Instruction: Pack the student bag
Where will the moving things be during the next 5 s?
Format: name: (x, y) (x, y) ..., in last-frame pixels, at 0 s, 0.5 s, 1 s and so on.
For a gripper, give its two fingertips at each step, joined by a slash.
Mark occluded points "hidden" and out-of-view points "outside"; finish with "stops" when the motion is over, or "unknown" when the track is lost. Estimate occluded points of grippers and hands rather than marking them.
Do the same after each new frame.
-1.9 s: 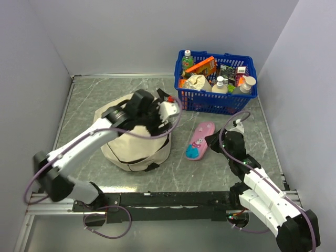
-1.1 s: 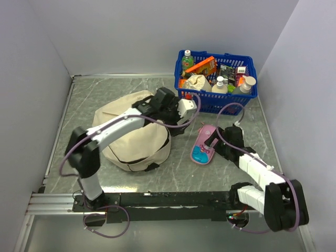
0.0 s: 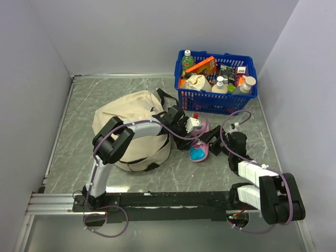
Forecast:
pink and blue pencil case: (200, 141) (199, 141) (197, 139) (198, 138) (198, 137) (198, 137) (197, 138) (197, 138) (197, 139) (178, 141) (161, 141)
robot's left gripper: (186, 136)/(189, 149) (186, 136)/(190, 149) (185, 132)/(188, 146) (162, 128)/(168, 144) (161, 130)/(169, 146) (162, 131)/(163, 133) (161, 125)/(170, 139) (162, 128)/(170, 140) (163, 134)/(163, 134) (158, 112)/(158, 112) (158, 115)/(158, 115)
robot's right gripper: (197, 135)/(204, 143) (194, 141)/(202, 146) (195, 144)/(197, 145) (197, 143)/(199, 144) (196, 142)/(199, 143) (196, 142)/(198, 143) (195, 143)/(197, 144) (195, 143)/(197, 144) (195, 144)/(197, 145) (185, 137)/(186, 138) (159, 146)/(160, 147)

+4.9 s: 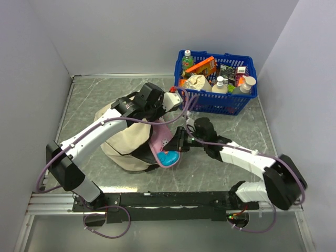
pink and blue pencil case: (163, 143) (157, 137) (151, 132) (146, 140) (142, 146) (140, 147) (138, 148) (136, 149) (136, 153) (137, 161) (155, 158)
robot's left gripper: (157, 115)/(157, 115) (155, 115)/(155, 115) (152, 117)/(152, 117) (156, 119)/(156, 119) (155, 123)/(155, 123) (149, 124)/(149, 124) (156, 124)/(156, 124) (150, 119)/(150, 119) (154, 124)/(154, 124) (154, 126)/(154, 126) (160, 119)/(160, 119)
robot's right gripper: (164, 148)/(165, 148) (144, 132)/(145, 133) (141, 134)/(148, 135) (142, 142)/(151, 139) (146, 145)/(148, 144) (145, 146)/(147, 146) (151, 144)/(155, 143) (147, 137)/(157, 135) (158, 145)/(166, 143) (162, 150)/(162, 150) (179, 129)/(179, 129)

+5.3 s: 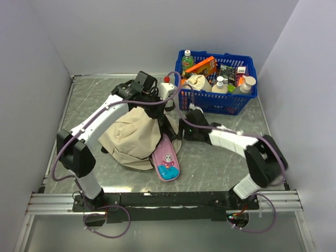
pink and blue pencil case: (165, 157) (165, 157) (164, 158) (164, 152) (162, 144) (162, 143) (162, 143) (162, 143) (161, 144) (162, 145) (168, 138)
robot's right gripper: (178, 137)/(190, 138) (174, 165)/(182, 162) (172, 179)/(181, 173) (170, 190)/(174, 186) (163, 173)/(167, 168) (148, 151)/(153, 145) (169, 142)/(180, 137) (164, 137)/(172, 137) (157, 137)/(163, 138) (162, 142)/(162, 143) (178, 128)/(179, 129)

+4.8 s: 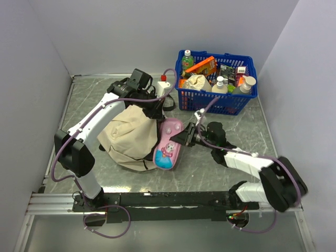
pink and blue pencil case: (168, 143) (168, 130) (163, 134) (160, 138) (161, 140) (162, 141) (158, 138) (153, 135) (150, 133) (150, 134) (153, 135)
robot's right gripper: (171, 138)/(172, 138) (170, 125)/(172, 126) (160, 129)/(162, 130) (152, 137)/(161, 141) (166, 139)/(177, 142) (187, 132)/(188, 132) (174, 126)/(174, 126) (162, 134)/(165, 134) (172, 137)/(181, 137) (173, 138)/(173, 138) (181, 127)/(181, 127)

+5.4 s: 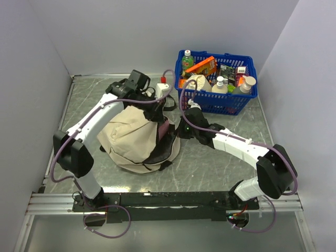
pink and blue pencil case: (155, 136) hidden (162, 148) hidden hidden hidden hidden hidden hidden hidden hidden
robot's left gripper: (165, 123)/(165, 123) (176, 136)/(176, 136) (162, 115)/(168, 122) (149, 118)/(153, 128) (137, 124)/(142, 135) (134, 126)/(139, 136) (134, 150)/(134, 166) (140, 152)/(140, 166) (147, 157)/(145, 176) (149, 161)/(149, 162) (146, 166)/(146, 166)
robot's right gripper: (175, 133)/(175, 133) (175, 132)/(176, 132) (175, 141)/(186, 140) (154, 178)/(159, 172) (145, 181)/(151, 172) (151, 174)/(151, 174) (152, 166)/(152, 166) (154, 166)/(154, 166) (156, 166)/(156, 166) (158, 165)/(158, 165) (167, 156)/(167, 156)

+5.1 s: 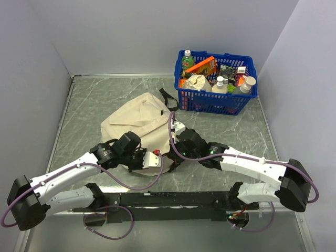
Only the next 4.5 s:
beige backpack: (142, 133) (142, 133) (138, 131) (137, 131) (136, 131) (136, 131) (136, 131) (135, 131) (133, 131) (132, 131)
robot's left gripper: (146, 166)/(146, 166) (143, 162)/(143, 162) (123, 157)/(123, 157) (136, 151)/(137, 170) (144, 149)/(146, 162) (149, 154)/(149, 154) (146, 154)/(146, 154) (132, 158)/(132, 158) (125, 158)/(125, 158) (129, 148)/(129, 149)
robot's right gripper: (168, 155)/(168, 155) (179, 143)/(179, 143) (161, 145)/(161, 145) (158, 150)/(158, 150) (159, 153)/(159, 153) (164, 151)/(164, 151) (166, 148)/(166, 148) (176, 141)/(176, 141) (164, 130)/(164, 130) (163, 138)/(163, 138)

